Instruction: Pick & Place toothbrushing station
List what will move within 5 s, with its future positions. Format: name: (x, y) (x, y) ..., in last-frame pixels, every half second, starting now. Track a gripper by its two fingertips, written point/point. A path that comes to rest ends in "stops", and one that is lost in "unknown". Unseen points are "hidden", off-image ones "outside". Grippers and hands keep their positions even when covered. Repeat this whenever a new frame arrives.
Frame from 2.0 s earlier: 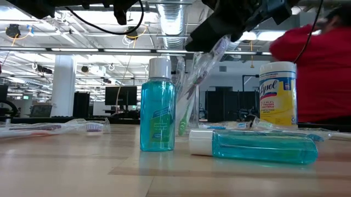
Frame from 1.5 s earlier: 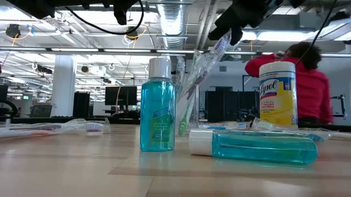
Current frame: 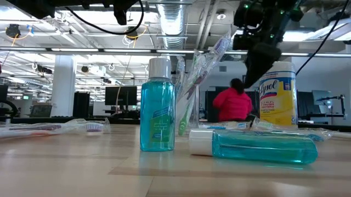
wrapped blue toothbrush: (224, 126) (224, 126) (224, 126) (224, 126) (224, 126) (224, 127) (224, 127) (224, 128) (226, 128) (225, 120) (221, 107)
robot's right gripper: (245, 88)/(243, 88) (249, 111)/(248, 110) (247, 118)/(246, 117) (240, 117)/(240, 116) (234, 117)/(232, 116) (237, 131)/(235, 129) (235, 131)/(234, 130) (234, 131)/(234, 131) (235, 131)/(235, 131) (234, 122)/(234, 122) (227, 110)/(227, 110)

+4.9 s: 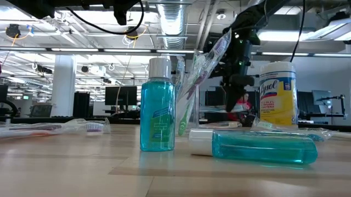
wrapped blue toothbrush: (222, 109) (219, 100) (202, 65) (201, 42) (200, 19) (195, 18) (189, 31) (183, 20) (175, 10) (173, 8) (172, 7)
robot's left gripper: outside outside outside outside (157, 2)/outside (166, 18)/(166, 9) (187, 29)/(187, 19) (193, 21)/(193, 10) (194, 15)/(193, 4) stops
robot's right gripper: (227, 112)/(227, 112) (225, 102)/(225, 102) (222, 66)/(222, 66) (222, 43)/(222, 43) (224, 21)/(224, 21) (224, 16)/(224, 16) (218, 27)/(218, 27) (213, 19)/(213, 19) (207, 11)/(207, 11) stops

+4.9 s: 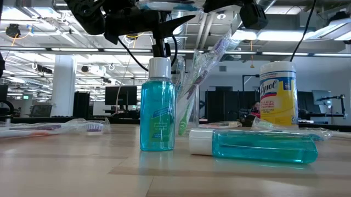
wrapped blue toothbrush: (172, 6) (173, 10) (175, 15) (178, 15) (184, 16) (186, 15) (180, 16) (181, 21) (190, 35) (195, 48) (194, 47)
robot's left gripper: (194, 15)/(193, 4) (194, 12)/(194, 8) (195, 12)/(194, 9) (195, 12)/(195, 9) (197, 12)/(197, 10) (202, 6)/(202, 4) (197, 7)/(197, 5) (188, 9)/(189, 7) (198, 29)/(199, 27) (200, 44)/(201, 42) (200, 41)/(200, 39)
robot's right gripper: (205, 10)/(205, 10) (205, 10)/(205, 10) (207, 10)/(206, 7) (211, 5)/(210, 1) (228, 2)/outside (245, 11)/(244, 8) (249, 14)/(250, 11) (248, 17)/(248, 15) stops

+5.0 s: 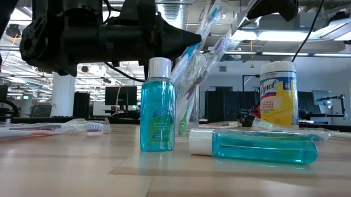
wrapped blue toothbrush: (194, 47) (194, 50) (194, 53) (195, 57) (194, 61) (191, 68) (190, 76) stops
robot's left gripper: (200, 41)/(200, 39) (199, 43)/(200, 42) (199, 58)/(200, 57) (198, 61)/(200, 58) (199, 55)/(200, 54) (192, 65)/(192, 64) (191, 74)/(192, 73) (191, 75)/(193, 72) (191, 72)/(195, 64) (186, 51)/(189, 41) (178, 51)/(181, 41)
robot's right gripper: (247, 17)/(248, 15) (247, 17)/(248, 15) (247, 17)/(248, 15) (247, 17)/(248, 15) (247, 17)/(248, 15) (247, 17)/(248, 15) (247, 17)/(248, 15) (247, 17)/(248, 15) (248, 19)/(248, 17) (255, 42)/(256, 40) (269, 70)/(270, 68)

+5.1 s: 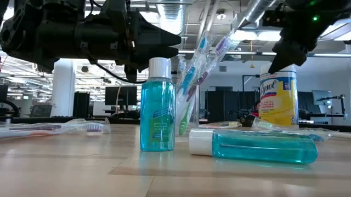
wrapped light green toothbrush: (291, 130) (291, 130) (291, 130) (291, 130) (292, 131) (292, 131) (290, 132) (288, 129) (281, 117) (260, 88) (236, 62)
robot's left gripper: (178, 51)/(181, 41) (178, 51)/(181, 41) (178, 51)/(181, 41) (178, 51)/(181, 41) (178, 51)/(181, 41) (178, 51)/(181, 41) (178, 51)/(181, 41) (178, 51)/(181, 41) (178, 51)/(181, 41) (178, 48)/(181, 38) (180, 41)/(182, 31)
robot's right gripper: (270, 72)/(271, 70) (277, 92)/(277, 92) (270, 107)/(270, 107) (259, 114)/(260, 115) (257, 124)/(259, 125) (254, 122)/(255, 122) (256, 123)/(256, 123) (251, 119)/(251, 119) (235, 99)/(235, 99) (223, 55)/(223, 55) (210, 23)/(210, 23)

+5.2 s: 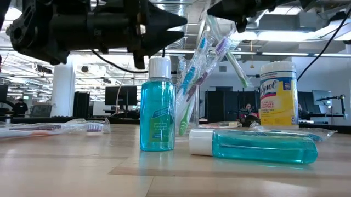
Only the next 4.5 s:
wrapped light green toothbrush: (227, 51) (222, 39) (218, 28) (217, 29) (218, 30) (220, 30) (210, 29) (194, 30) (174, 39) (172, 47)
wrapped green and white toothbrush: (193, 96) (193, 96) (193, 96) (193, 96) (193, 96) (193, 96) (193, 96) (190, 96) (180, 95) (180, 95)
robot's left gripper: (184, 33)/(187, 21) (191, 31)/(195, 21) (201, 11)/(205, 1) (208, 11)/(212, 1) (212, 10)/(214, 4) (214, 7)/(214, 6) (214, 9)/(214, 9) (186, 3)/(186, 2) (172, 14)/(172, 13) (172, 28)/(172, 27)
robot's right gripper: (207, 13)/(207, 13) outside outside outside outside outside outside outside outside outside

